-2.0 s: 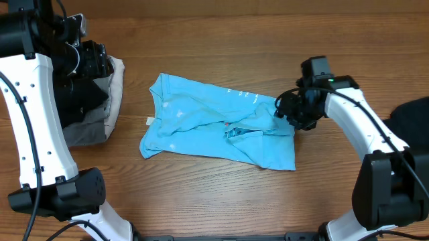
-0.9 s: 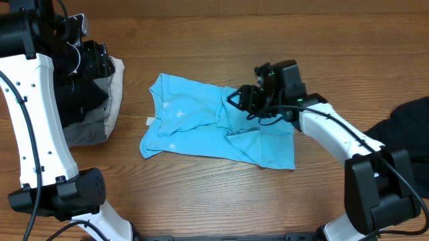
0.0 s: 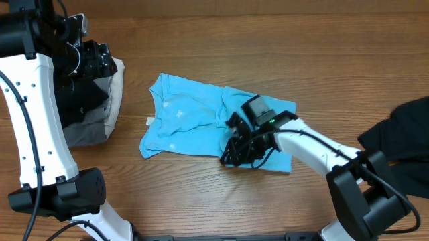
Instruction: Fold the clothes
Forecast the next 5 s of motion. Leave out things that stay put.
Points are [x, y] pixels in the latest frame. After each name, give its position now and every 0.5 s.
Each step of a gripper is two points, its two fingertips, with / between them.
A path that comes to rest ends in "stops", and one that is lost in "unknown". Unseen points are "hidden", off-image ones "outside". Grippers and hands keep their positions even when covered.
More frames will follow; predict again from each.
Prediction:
light blue t-shirt: [218, 125] [218, 125] [218, 125] [228, 125] [235, 125] [235, 125] [233, 127] [225, 133] stops
robot's left gripper: [86, 81]/[117, 72] [89, 83]/[122, 74] [114, 105]/[142, 96] [134, 122]/[160, 114] [144, 119]/[169, 114] [171, 108]/[190, 103] [187, 118]/[199, 117] [167, 127]/[168, 127] [205, 102]/[205, 102] [224, 115]/[255, 126] [191, 106]/[210, 108]
robot's right gripper: [222, 163]/[226, 163] [239, 135]/[251, 133] [280, 124]/[298, 130] [290, 131]/[293, 132] [300, 131]/[308, 134] [297, 131]/[314, 138] [306, 107]/[326, 115] [306, 109]/[327, 118] [306, 109]/[327, 117] [306, 110]/[327, 118] [279, 113]/[295, 117]

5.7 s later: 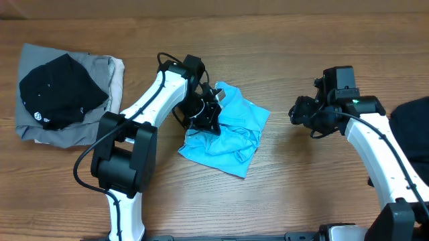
robot's left gripper: [219, 133]/[219, 133] [244, 153]/[245, 154] [226, 150]/[242, 153] [193, 131]/[207, 130] [179, 125]/[194, 123] [179, 125]/[194, 122] [178, 123]/[195, 121] [178, 123]/[195, 121] [176, 123]/[194, 120] [172, 123]/[190, 120] [172, 123]/[190, 120]
robot's right gripper: [289, 115]/[306, 121] [298, 113]/[315, 121] [284, 110]/[301, 115] [237, 118]/[253, 117] [228, 124]/[240, 123] [231, 128]/[244, 125] [238, 126]/[244, 123] [245, 120]/[259, 115] [223, 135]/[236, 124] [225, 126]/[233, 120] [225, 131]/[237, 122]

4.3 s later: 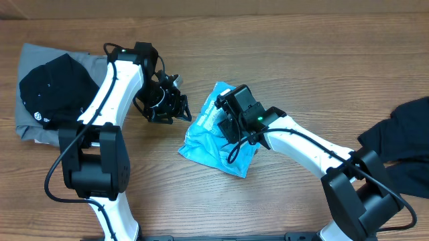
robot's right gripper: [223, 130]/[235, 121] [225, 128]/[237, 119] [228, 124]/[232, 121] [225, 128]/[232, 122] [238, 125]/[239, 124] [277, 107]/[282, 106] [272, 130]/[286, 129] [223, 166]/[237, 160] [219, 156]/[234, 151] [226, 159]/[226, 159] [256, 161]/[260, 160]

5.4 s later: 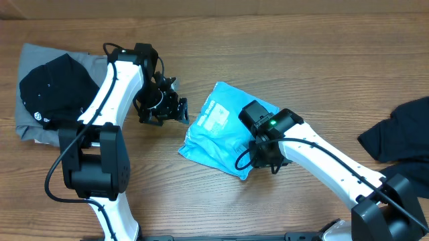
light blue t-shirt: [228, 129] [228, 130] [228, 130] [229, 131] [225, 132] [228, 134] [230, 135] [225, 138] [218, 141] [215, 142] [215, 143]
robot's left gripper: [163, 125]/[188, 123] [179, 137]/[194, 136] [183, 139]/[194, 138] [188, 140]/[189, 140] [181, 142]/[183, 142] [174, 145]/[189, 142] [187, 141]/[196, 140] [191, 153]/[191, 153] [171, 152]/[181, 153] [182, 128]/[196, 127] [197, 154]/[211, 158]
robot's right gripper: [256, 163]/[271, 161] [234, 163]/[250, 159] [227, 169]/[241, 165] [260, 167]/[260, 167] [273, 171]/[276, 171] [260, 170]/[276, 169] [262, 131]/[277, 133] [262, 132]/[265, 133] [268, 120]/[276, 122] [248, 131]/[257, 130] [253, 128]/[253, 128]

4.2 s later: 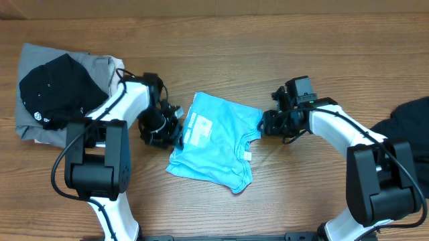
light blue t-shirt: [215, 141] [215, 142] [214, 143] [211, 147] [205, 148] [205, 148] [207, 149] [158, 123] [108, 97] [81, 89] [69, 93]
robot's left gripper: [167, 147]/[182, 148] [194, 135]/[209, 137] [196, 160]/[205, 162] [185, 163]/[196, 166] [187, 135]/[204, 139] [162, 132]/[189, 128] [185, 137]/[200, 137] [191, 133]/[192, 133] [120, 75]/[121, 75] [18, 90]/[22, 87] [21, 100]/[35, 86]
robot's right gripper: [257, 130]/[270, 131] [249, 129]/[256, 128] [253, 125]/[253, 124] [262, 116]/[264, 116] [264, 116]/[278, 116] [266, 130]/[282, 131] [266, 130]/[282, 130] [266, 131]/[283, 132] [267, 135]/[283, 136] [267, 136]/[284, 138] [268, 139]/[284, 141]

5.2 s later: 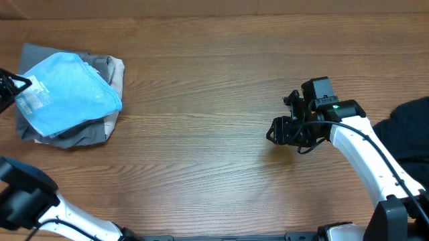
robot's left gripper: [16, 100]/[32, 83] [62, 78]/[105, 81] [61, 132]/[116, 135] [59, 134]/[114, 135] [59, 134]/[114, 135] [59, 134]/[113, 135] [59, 134]/[114, 135] [59, 134]/[113, 135] [58, 134]/[113, 135] [80, 94]/[129, 99] [111, 133]/[150, 140]
robot's right gripper: [267, 138]/[283, 140] [266, 113]/[285, 113] [298, 121]/[336, 107] [299, 131]/[338, 119] [316, 106]/[359, 98] [296, 142]/[331, 135] [291, 143]/[324, 134] stops

